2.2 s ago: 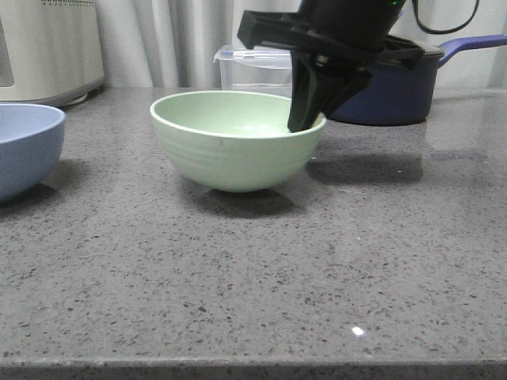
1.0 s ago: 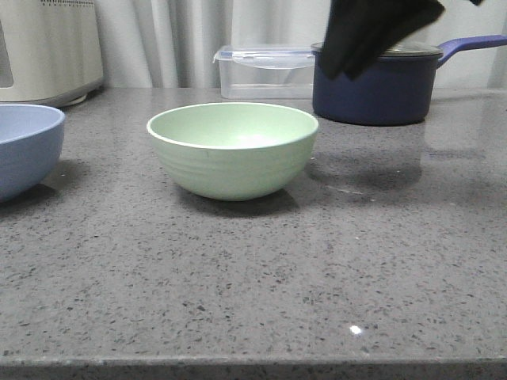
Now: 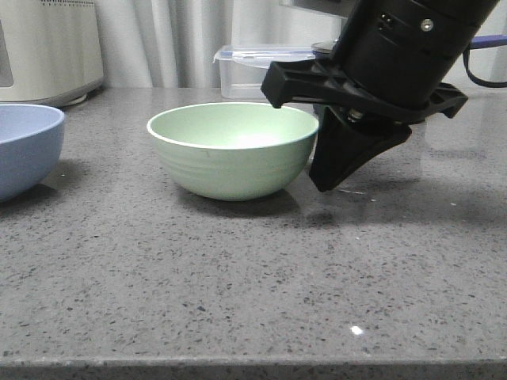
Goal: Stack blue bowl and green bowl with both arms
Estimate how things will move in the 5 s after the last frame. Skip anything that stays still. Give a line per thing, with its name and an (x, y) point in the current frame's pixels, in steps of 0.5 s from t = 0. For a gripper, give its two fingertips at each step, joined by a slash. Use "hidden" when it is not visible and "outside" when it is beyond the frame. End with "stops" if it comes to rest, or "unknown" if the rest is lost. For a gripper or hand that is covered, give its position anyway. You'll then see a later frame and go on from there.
blue bowl: (12, 151) (12, 151) (12, 151) (12, 151) (12, 151) (22, 104) (134, 61) (206, 79) (218, 78) (224, 101) (227, 118)
robot's left gripper: outside outside outside outside outside outside outside (159, 38)/(162, 37) (169, 36)/(172, 35) (166, 36)/(184, 31) (158, 32)/(190, 22)

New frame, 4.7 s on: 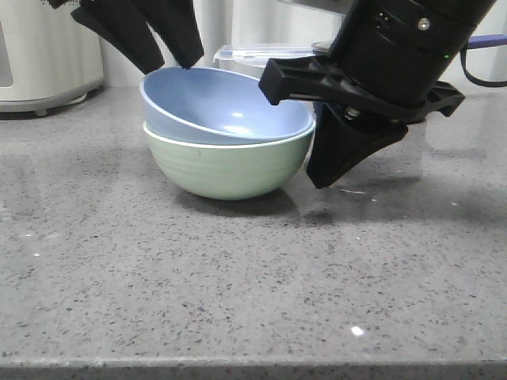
robot's left gripper: (160, 38)/(191, 29) (135, 7)/outside outside outside outside outside outside outside outside outside outside
robot's right gripper: (320, 165)/(320, 165) (322, 151)/(322, 151) (453, 117)/(453, 117) outside outside outside stops

